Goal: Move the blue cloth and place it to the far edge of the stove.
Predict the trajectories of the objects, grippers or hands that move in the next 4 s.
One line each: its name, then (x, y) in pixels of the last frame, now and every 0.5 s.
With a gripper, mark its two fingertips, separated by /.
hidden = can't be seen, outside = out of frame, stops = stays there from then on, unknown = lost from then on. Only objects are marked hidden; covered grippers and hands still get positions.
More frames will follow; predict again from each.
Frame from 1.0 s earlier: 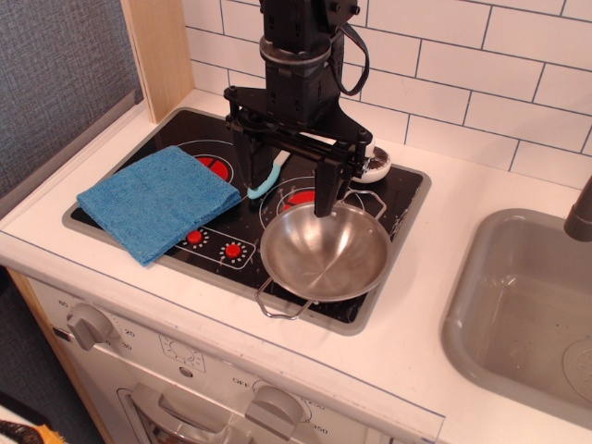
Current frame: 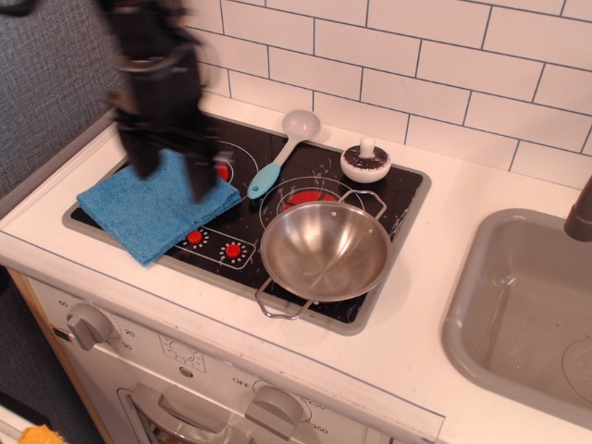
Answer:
blue cloth: (158, 202) (160, 201) (162, 201) (171, 180) (184, 148) (211, 131) (225, 124) (232, 126) (237, 127)
black robot gripper: (145, 176)/(202, 199) (128, 187)/(176, 208) (135, 194)/(180, 216) (144, 176)/(192, 191) (158, 146)/(209, 154) (185, 121)/(235, 130) (197, 100)/(247, 107) (192, 88)/(245, 97) (190, 81)/(243, 91)

